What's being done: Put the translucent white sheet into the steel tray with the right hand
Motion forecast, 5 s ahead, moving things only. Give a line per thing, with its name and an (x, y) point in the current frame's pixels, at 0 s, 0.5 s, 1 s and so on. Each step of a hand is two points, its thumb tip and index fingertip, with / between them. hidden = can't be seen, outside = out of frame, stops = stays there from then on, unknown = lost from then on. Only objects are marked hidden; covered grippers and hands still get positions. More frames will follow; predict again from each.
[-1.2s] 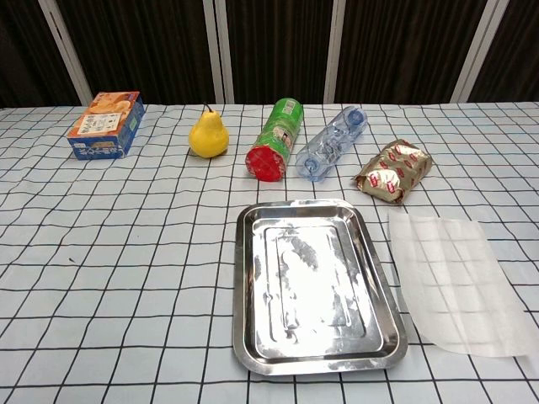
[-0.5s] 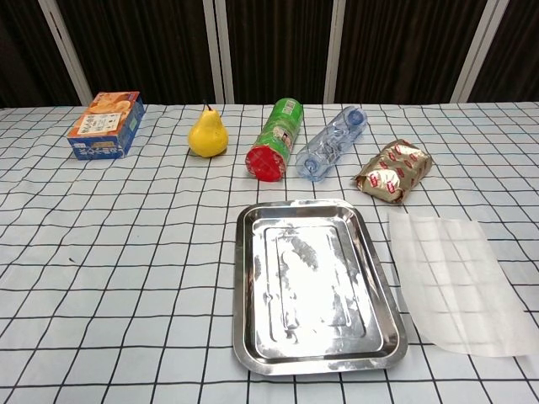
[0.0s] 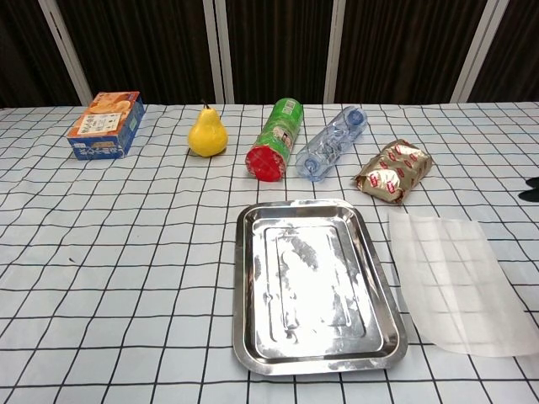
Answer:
translucent white sheet: (458, 281) (458, 281) (459, 280) (461, 278) (461, 278) (456, 271) (454, 265) (455, 264) (449, 263) (426, 230) (370, 178)
right robot hand: (537, 290)/(518, 196) (517, 373)/(454, 285) (500, 369)/(448, 289) (510, 362)/(458, 284) (514, 358)/(460, 280) (514, 335)/(464, 264) (514, 325)/(468, 260) (516, 324)/(478, 276) (497, 303)/(484, 290) (469, 221)/(464, 217) (380, 124)/(377, 112)

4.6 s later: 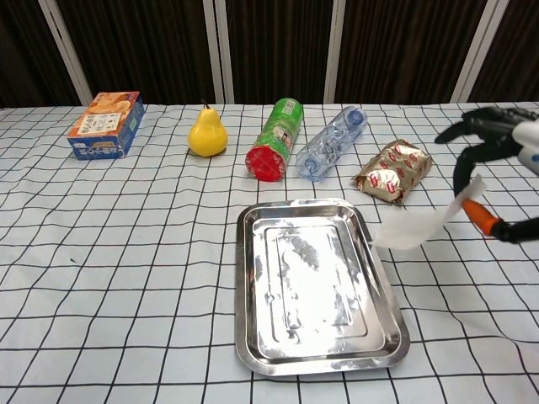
translucent white sheet: (420, 222) (357, 167) (297, 145) (280, 205) (313, 224) (323, 240) (314, 256) (298, 271) (296, 279) (306, 277) (308, 276)
right robot hand: (463, 201)/(458, 198) (359, 105)/(357, 91) (293, 84)/(293, 71) (288, 164)/(286, 153) (333, 234)/(328, 224) (348, 265)/(342, 256) (343, 283)/(336, 278) (333, 295)/(325, 293) (335, 304)/(327, 302) (349, 299)/(342, 298) (355, 292)/(348, 291)

